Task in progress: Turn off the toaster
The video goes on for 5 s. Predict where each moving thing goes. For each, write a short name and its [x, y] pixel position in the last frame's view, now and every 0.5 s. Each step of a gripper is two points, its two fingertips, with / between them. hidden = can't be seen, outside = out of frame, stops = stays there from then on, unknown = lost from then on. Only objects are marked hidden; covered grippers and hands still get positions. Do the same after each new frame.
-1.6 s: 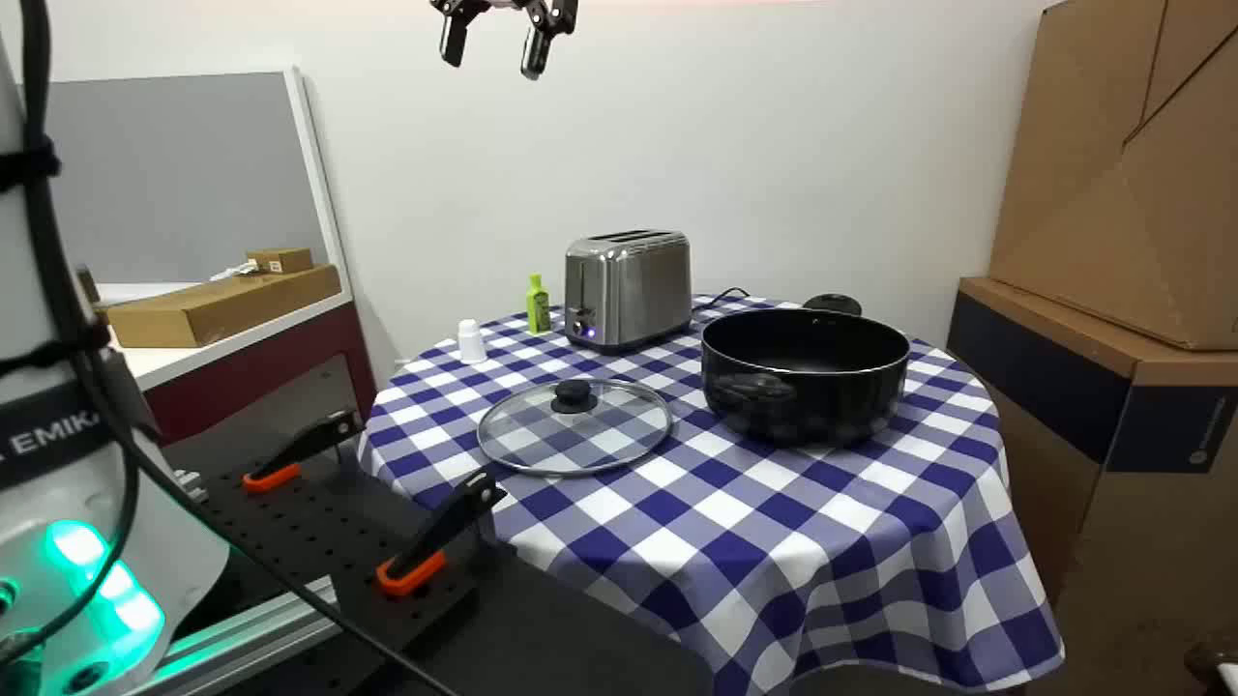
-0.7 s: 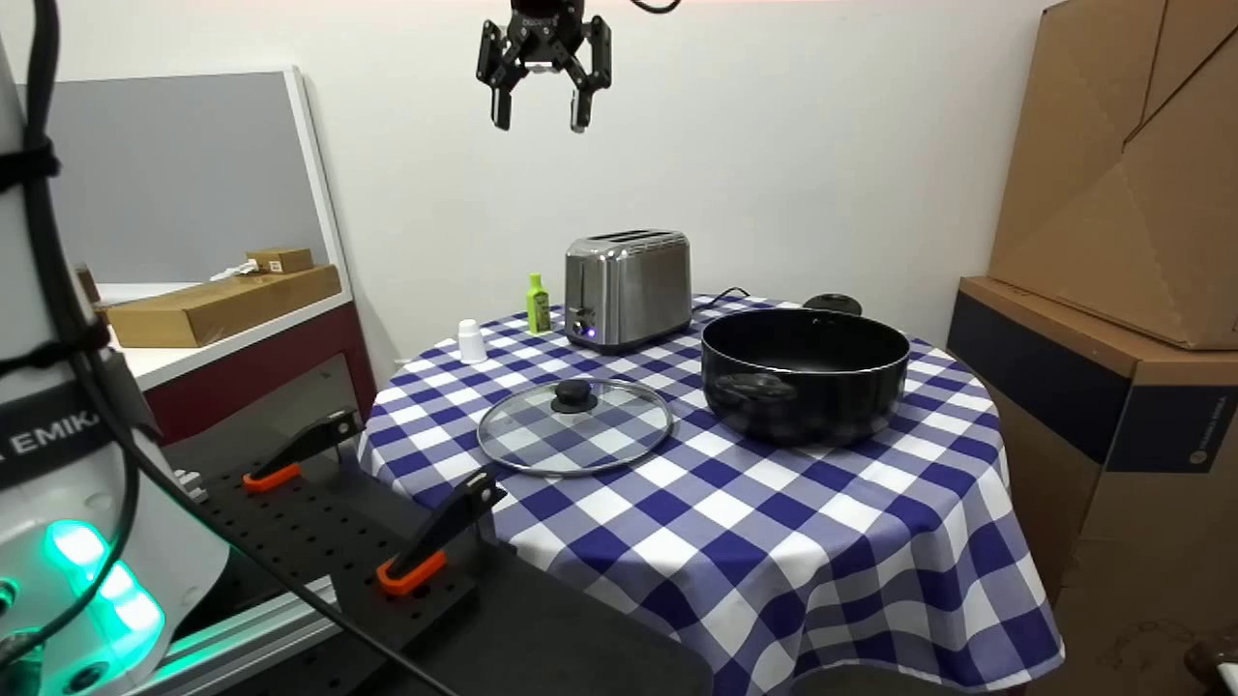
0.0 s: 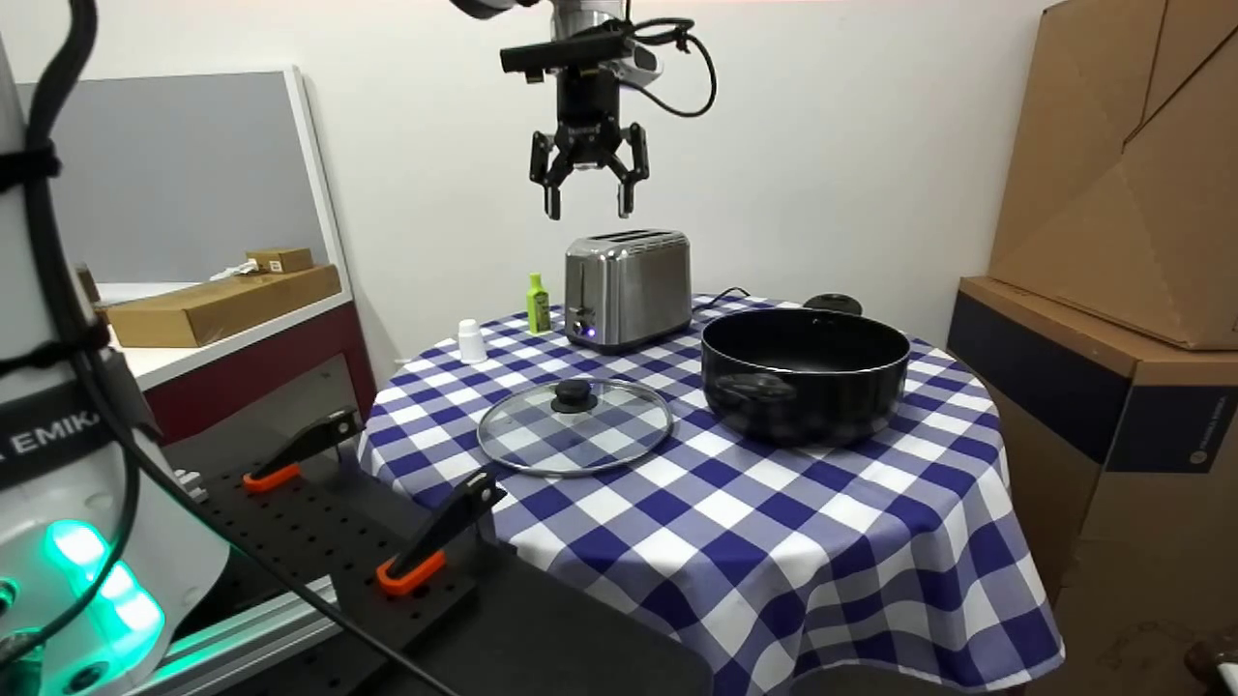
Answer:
gripper: [624, 218]/[560, 222] [630, 274]/[571, 278] [628, 292]/[575, 299] [631, 278]/[583, 291] [628, 294]/[581, 306] [627, 311]/[581, 322] [628, 326]/[582, 337] stops

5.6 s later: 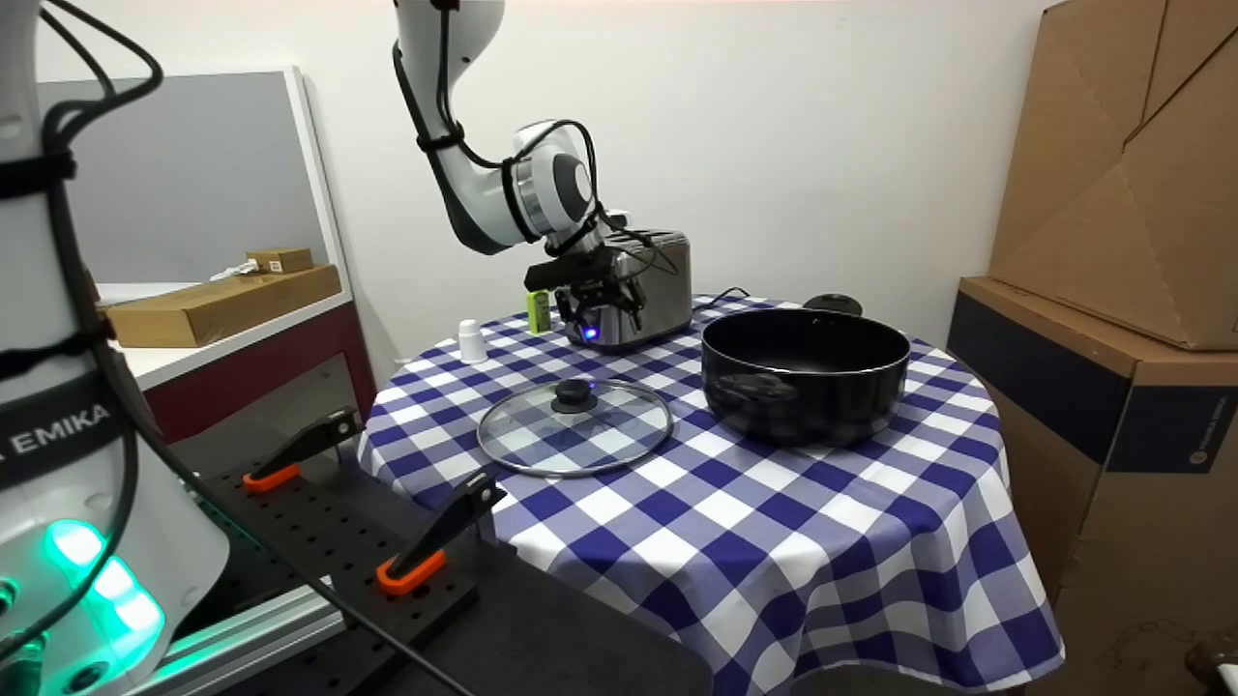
gripper: [635, 331]/[590, 338] [636, 325]/[591, 334] [636, 321]/[590, 331] [636, 321]/[590, 330] [635, 326]/[589, 335] [638, 325]/[592, 334] [638, 332]/[592, 340] [637, 323]/[592, 331] [622, 321]/[575, 324] [614, 280]/[565, 272] [557, 233]/[514, 224]

